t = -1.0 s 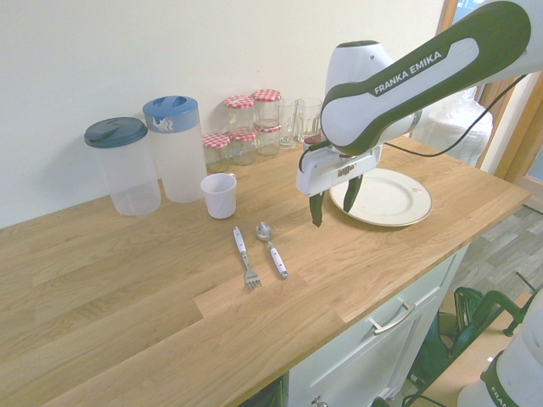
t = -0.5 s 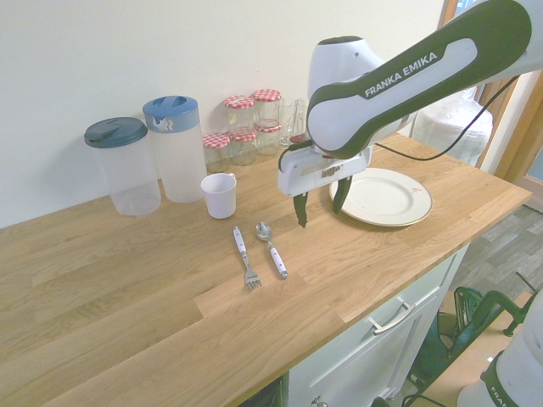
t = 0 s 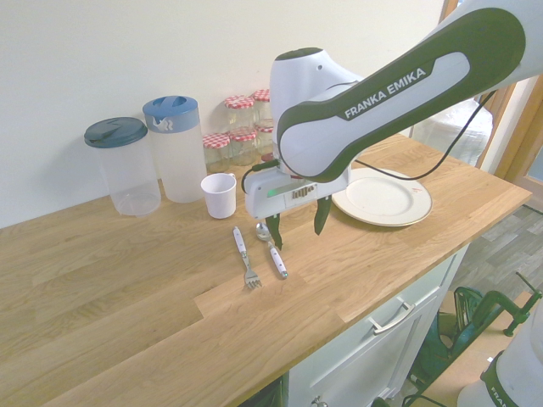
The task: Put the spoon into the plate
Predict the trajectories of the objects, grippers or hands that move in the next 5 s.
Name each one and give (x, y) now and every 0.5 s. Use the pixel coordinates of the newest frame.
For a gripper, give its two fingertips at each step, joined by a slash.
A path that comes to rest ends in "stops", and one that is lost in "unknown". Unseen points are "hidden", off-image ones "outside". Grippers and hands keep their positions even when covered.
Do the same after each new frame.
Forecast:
spoon with white handle: (271, 248) (271, 248) (271, 248) (272, 249) (273, 249) (272, 244) (276, 206) (321, 161) (371, 170) (376, 182) (376, 190)
robot gripper with dark fingers: (280, 249)/(317, 235) (269, 262)/(307, 249) (270, 268)/(304, 254) (275, 267)/(297, 259) (280, 267)/(289, 263) (279, 261)/(285, 258) (284, 223)/(290, 220) (332, 176)/(339, 173) (381, 184)/(388, 181) (387, 195)/(393, 192) (386, 203)/(393, 198)

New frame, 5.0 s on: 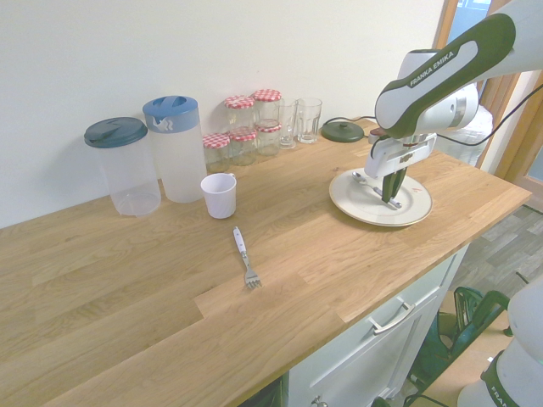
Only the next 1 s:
robot gripper with dark fingers: (386, 203)/(393, 198) (384, 203)/(392, 199) (379, 189)/(392, 183)

